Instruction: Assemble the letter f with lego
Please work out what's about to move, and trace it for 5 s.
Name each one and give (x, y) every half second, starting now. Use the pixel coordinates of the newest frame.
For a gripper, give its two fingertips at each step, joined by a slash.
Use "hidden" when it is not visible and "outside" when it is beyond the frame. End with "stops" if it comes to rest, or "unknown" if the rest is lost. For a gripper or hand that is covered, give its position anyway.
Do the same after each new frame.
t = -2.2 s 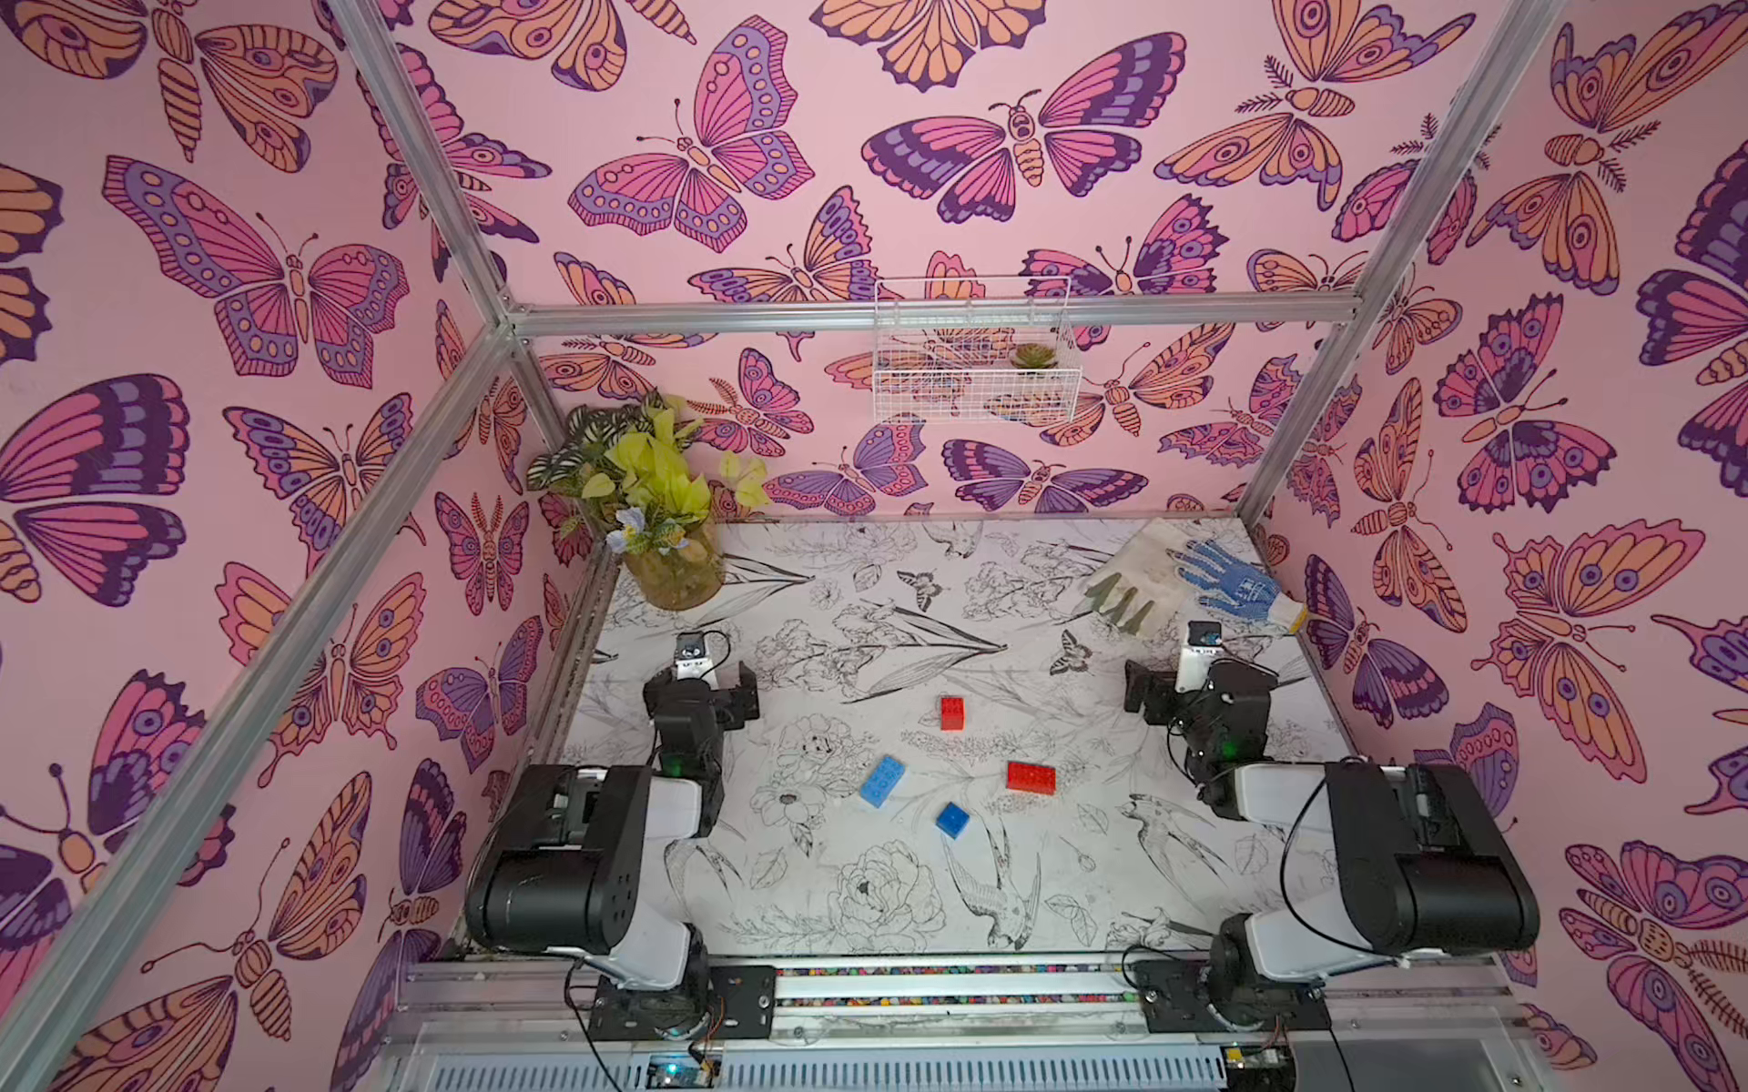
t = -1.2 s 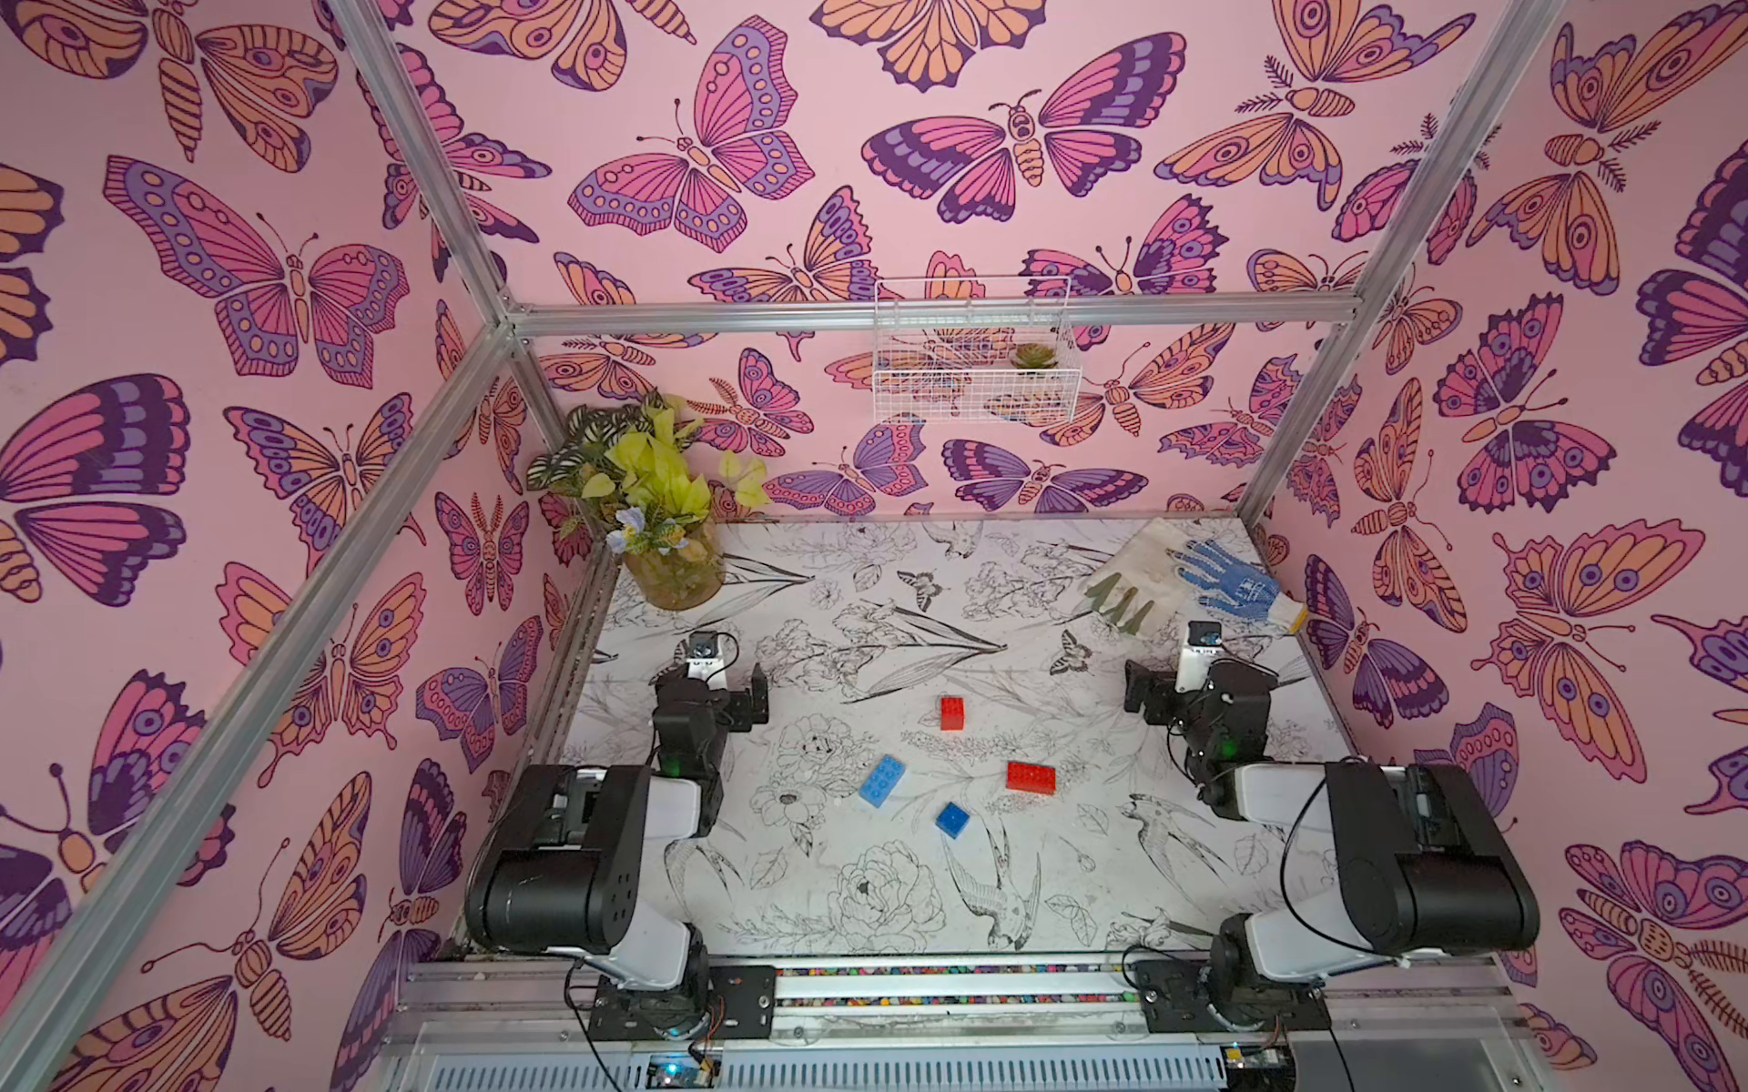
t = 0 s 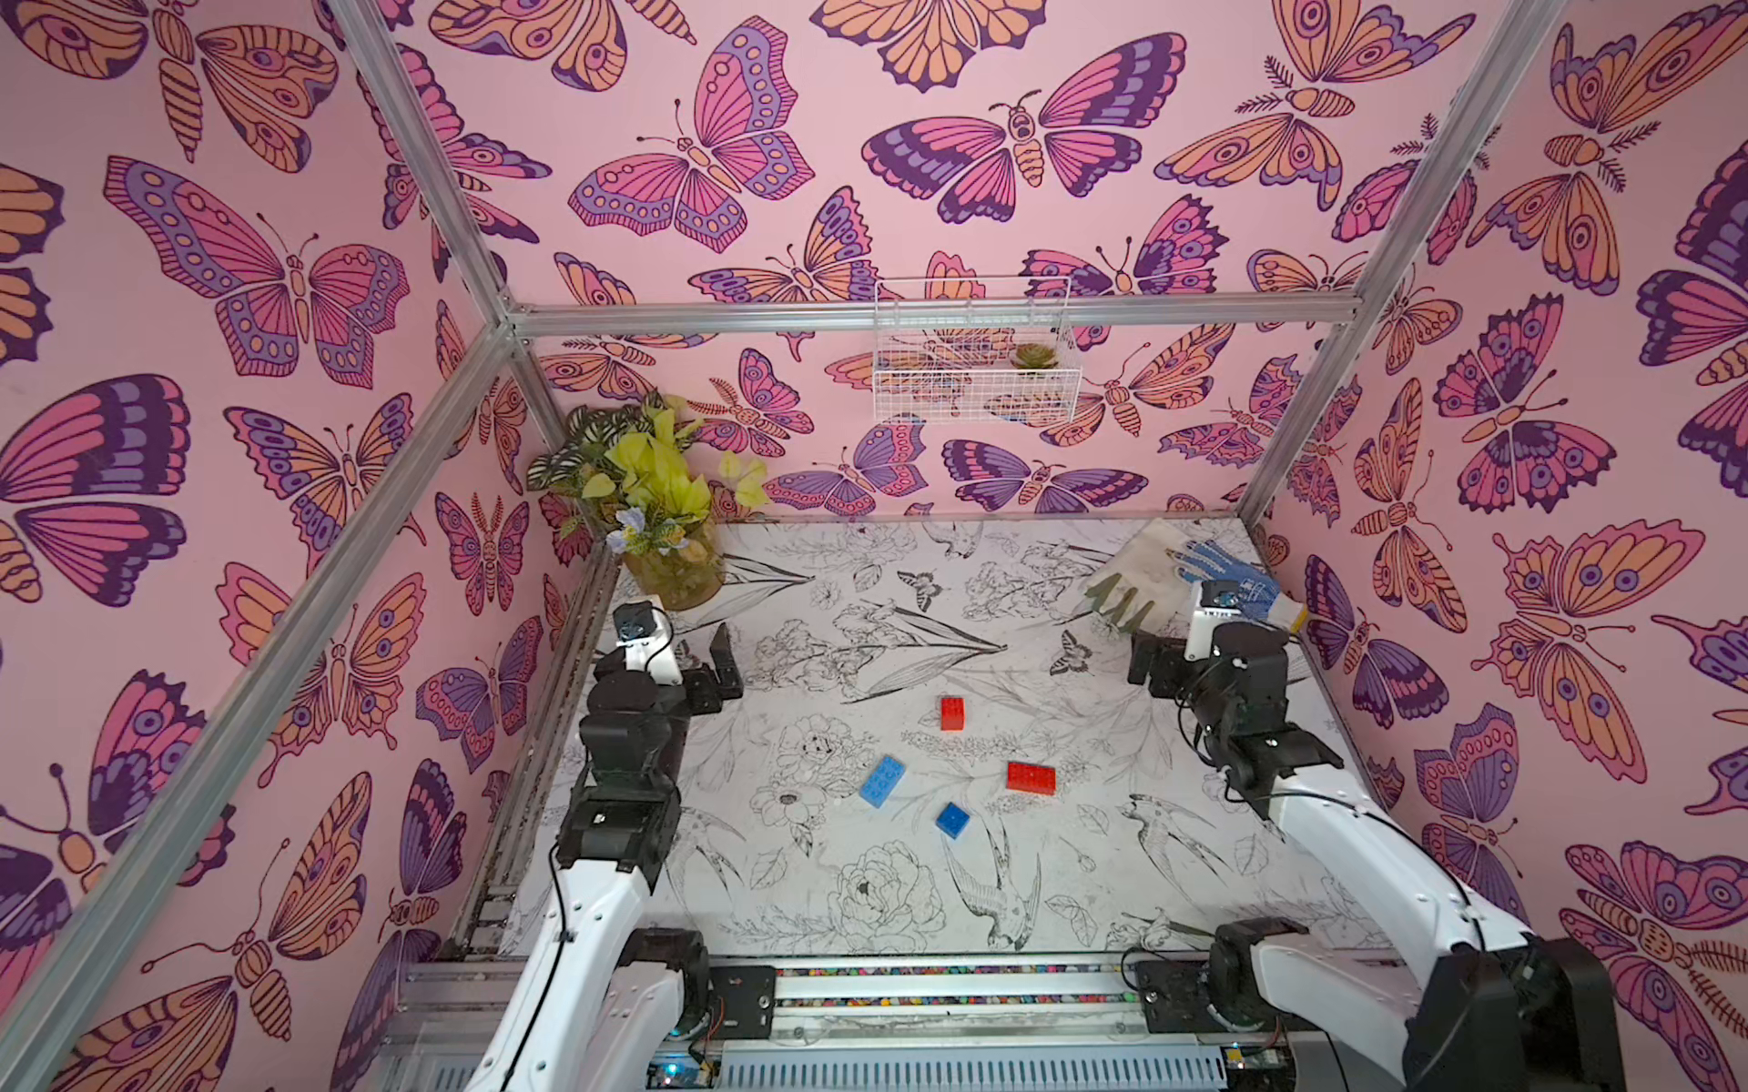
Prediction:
robot's left gripper: (641, 636)/(722, 626) (687, 615)/(768, 629) (739, 680)/(805, 718) (746, 733)/(810, 778) (756, 750)/(816, 798) stops
robot's right gripper: (1136, 633)/(1208, 639) (1110, 644)/(1189, 646) (1028, 710)/(1099, 698) (970, 705)/(1034, 696) (945, 703)/(1000, 697) (936, 715)/(984, 709) (934, 720)/(980, 714) (931, 717)/(970, 711) (935, 716)/(966, 712) stops

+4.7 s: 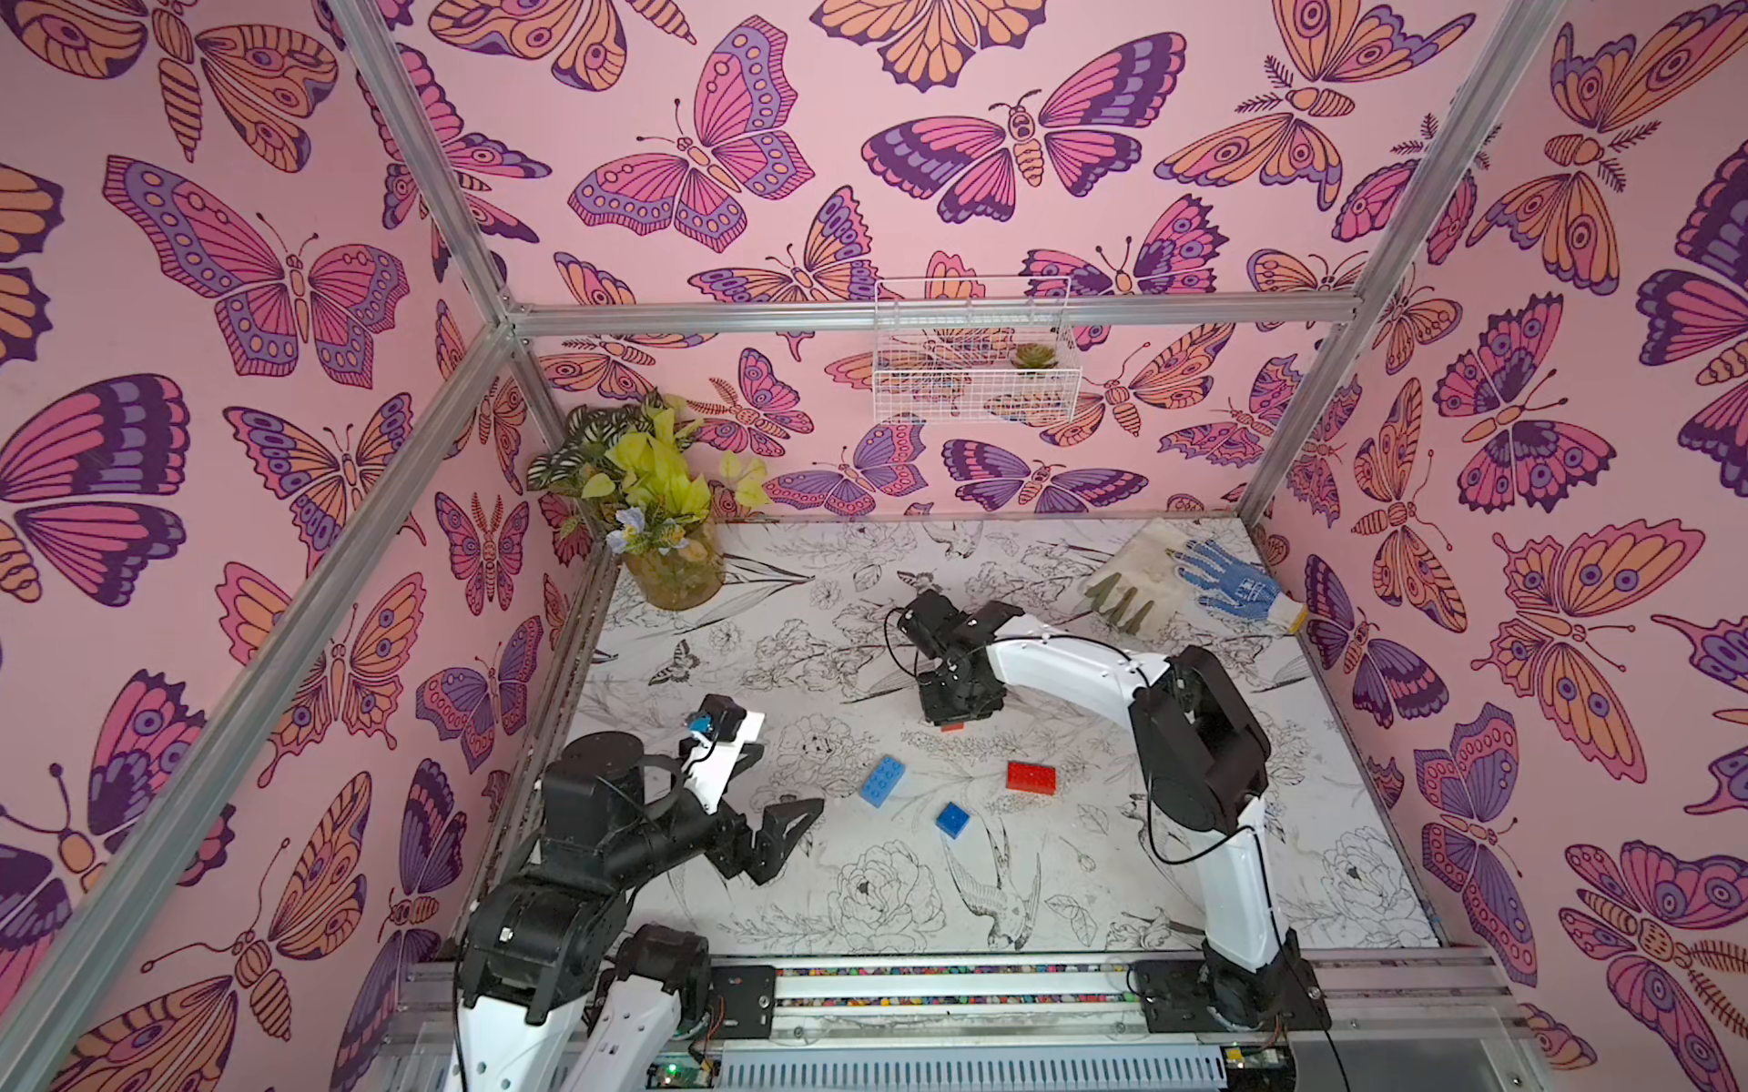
small red lego brick: (950, 715) (959, 721) hidden (950, 756) stops
robot's right gripper: (940, 716)/(962, 712) (950, 726)/(971, 719) (948, 735)/(965, 719) (952, 766)/(956, 744) stops

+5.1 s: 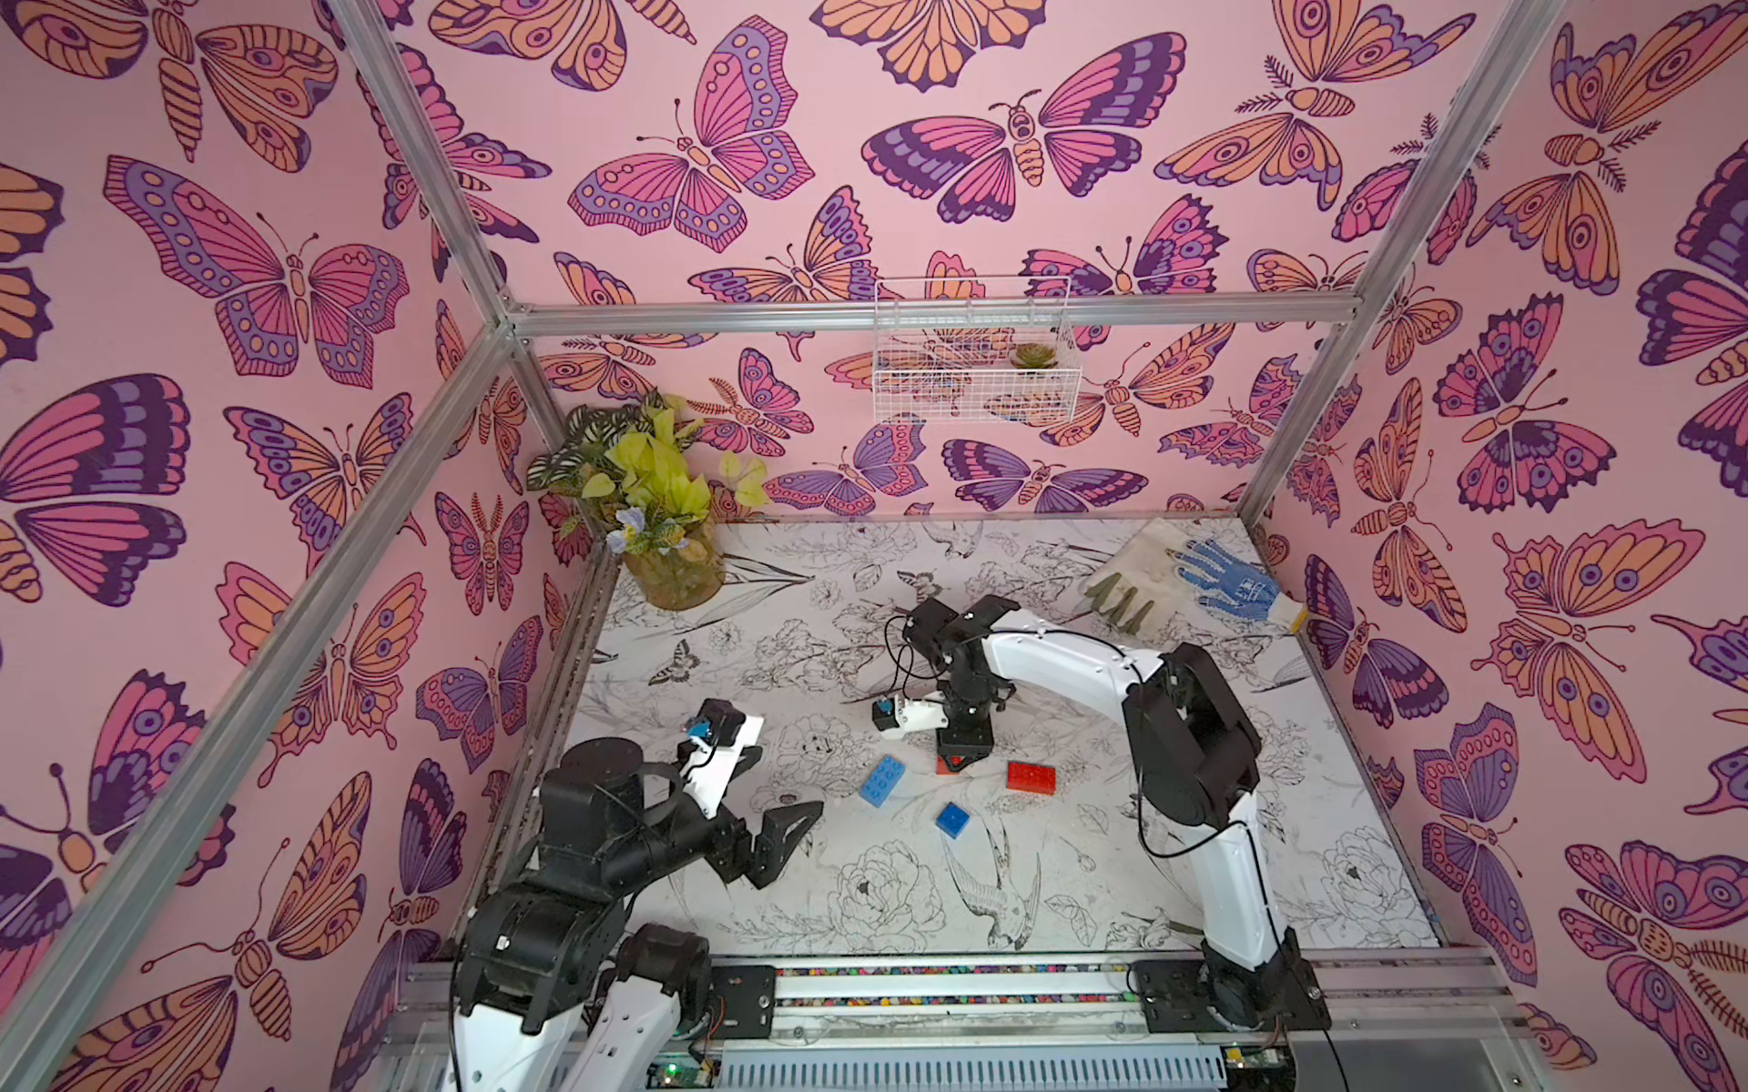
long red lego brick: (1030, 778) (1030, 778) (1030, 778) (1030, 778) (1030, 778) (1030, 778) (1030, 778) (1030, 778) (1030, 781) (1025, 775) (991, 744)
robot's right gripper: (953, 771)/(950, 743) (963, 753)/(961, 719) (1013, 760)/(1016, 727) (1028, 772)/(1034, 741) (1027, 781)/(1034, 750) (1027, 787)/(1034, 757) (1027, 793)/(1034, 764) (1026, 791)/(1033, 766) (1027, 790)/(1032, 771) (1023, 784)/(1028, 764) (987, 751)/(990, 729)

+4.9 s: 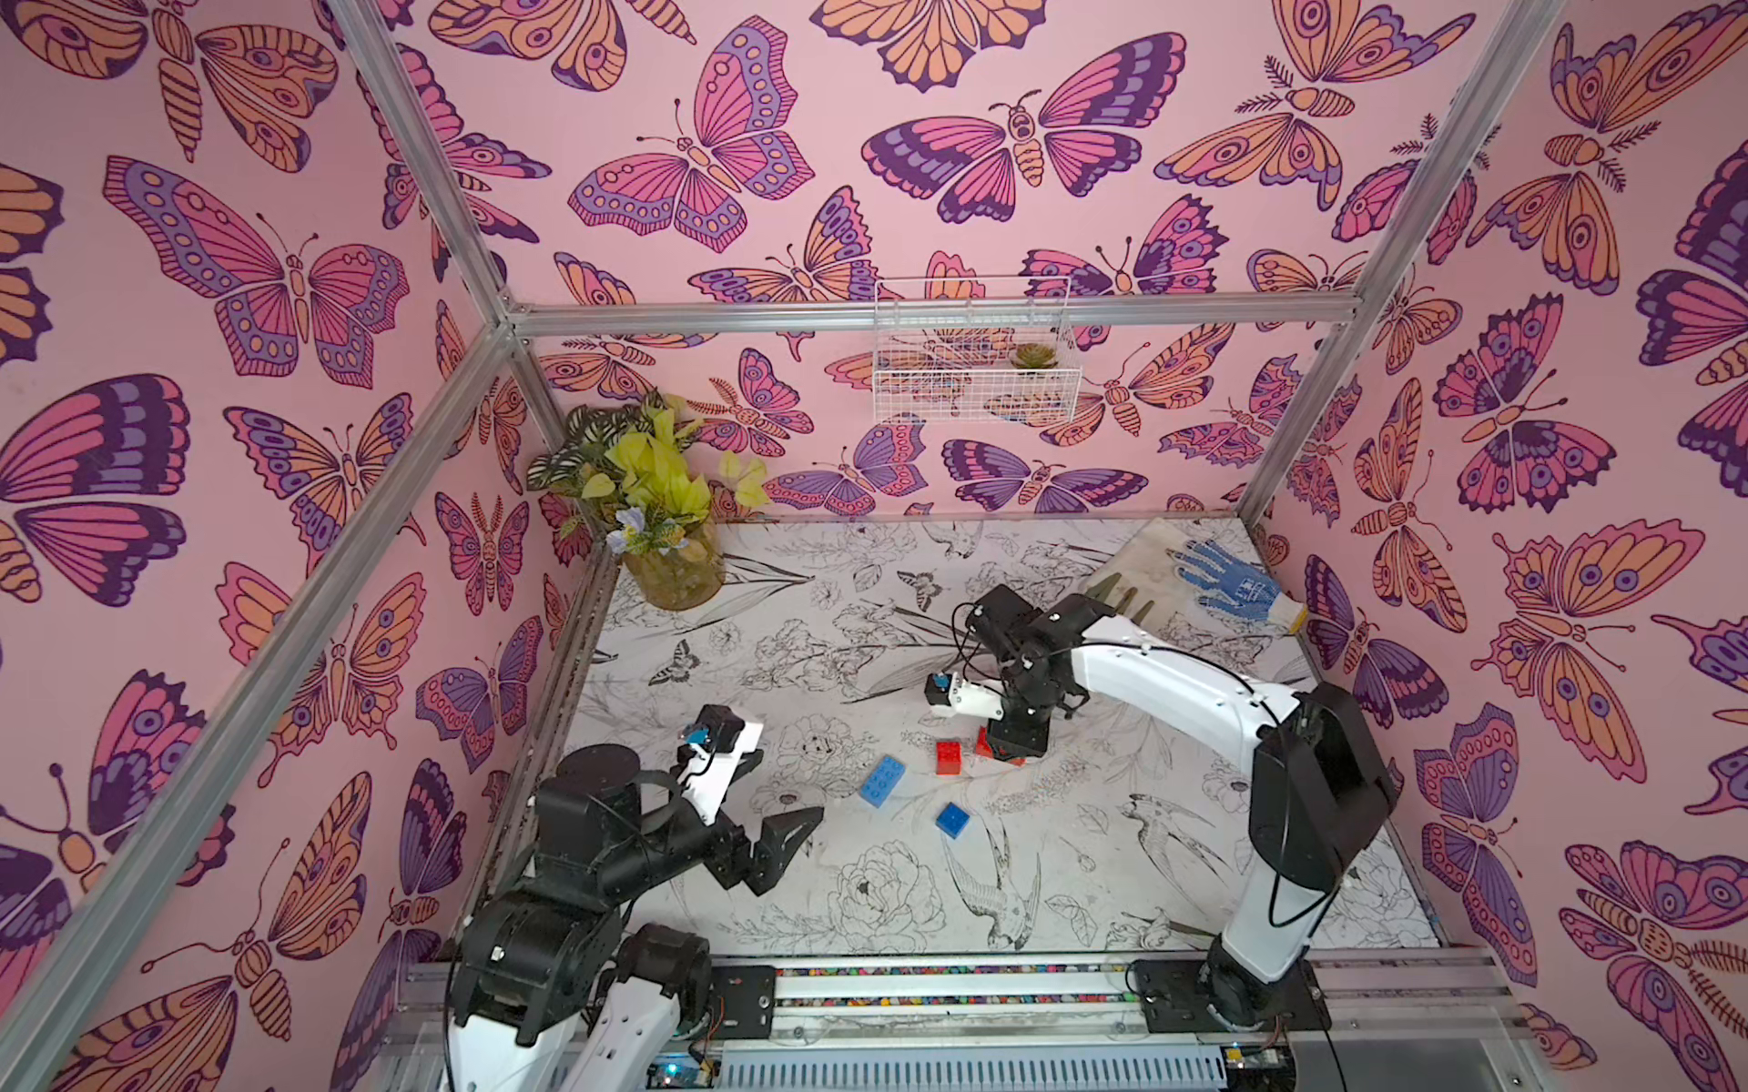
long red lego brick: (1000, 745) (958, 741) stops
robot's right gripper: (998, 758)/(1001, 736) (959, 755)/(959, 733) stops

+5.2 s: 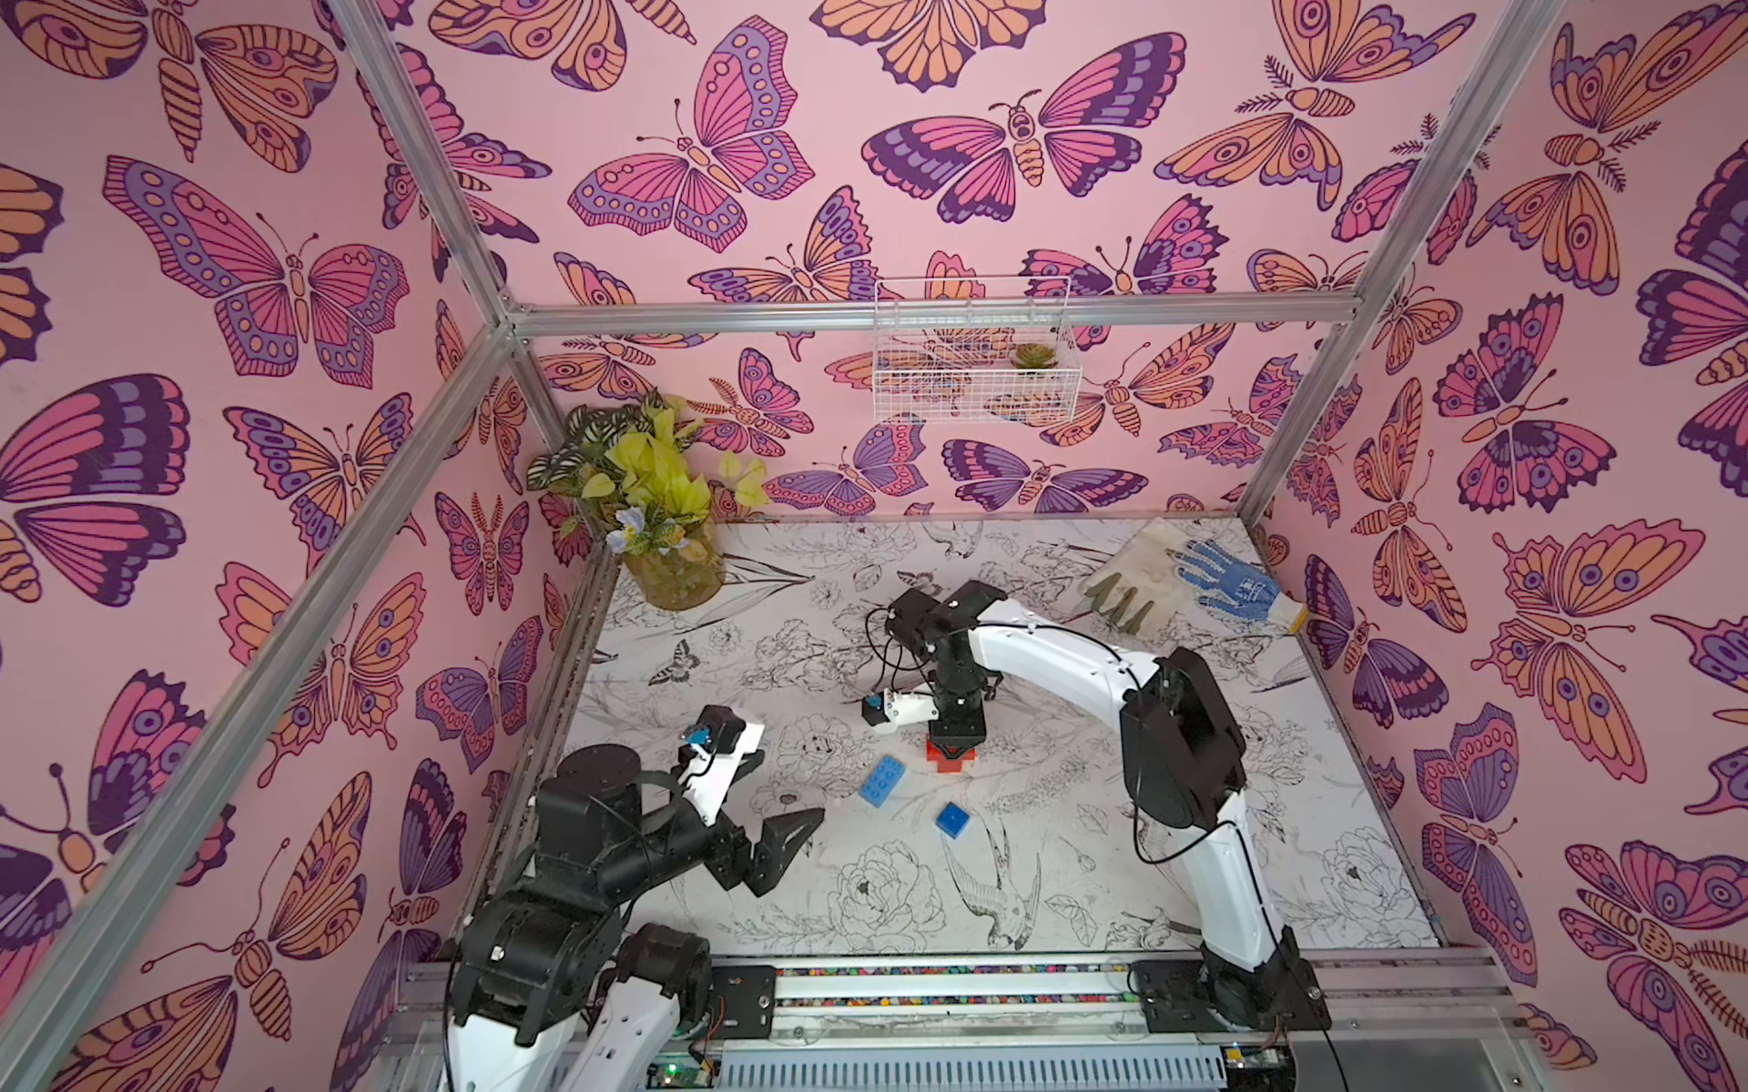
robot's right gripper: (951, 758)/(949, 738) (950, 759)/(949, 738) (950, 759)/(948, 738) (950, 759)/(948, 737) (950, 766)/(949, 742) (951, 763)/(950, 732) (953, 754)/(966, 721) (938, 814)/(960, 781) (943, 832)/(965, 800) stops

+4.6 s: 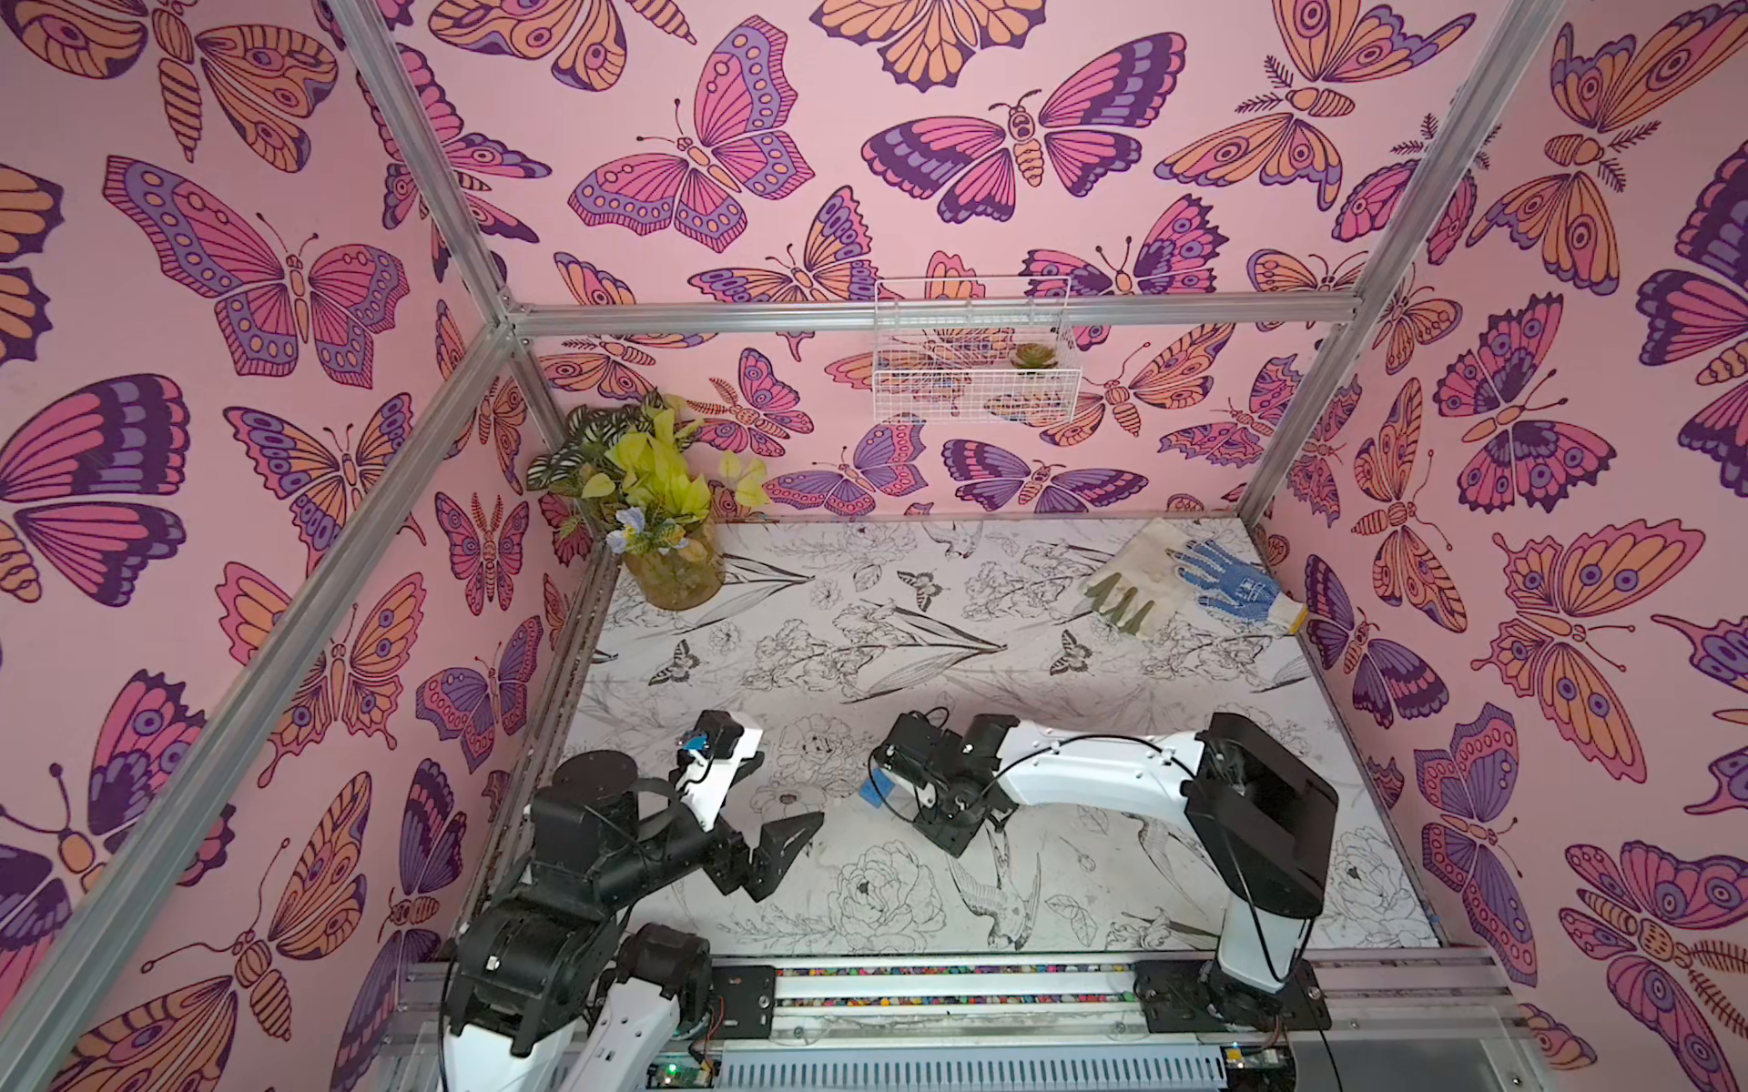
robot's right gripper: (939, 837)/(961, 805) (942, 833)/(962, 802) (947, 833)/(960, 812) (942, 819)/(953, 795) (934, 798)/(939, 772) (952, 774)/(950, 749) (949, 757)/(946, 735) stops

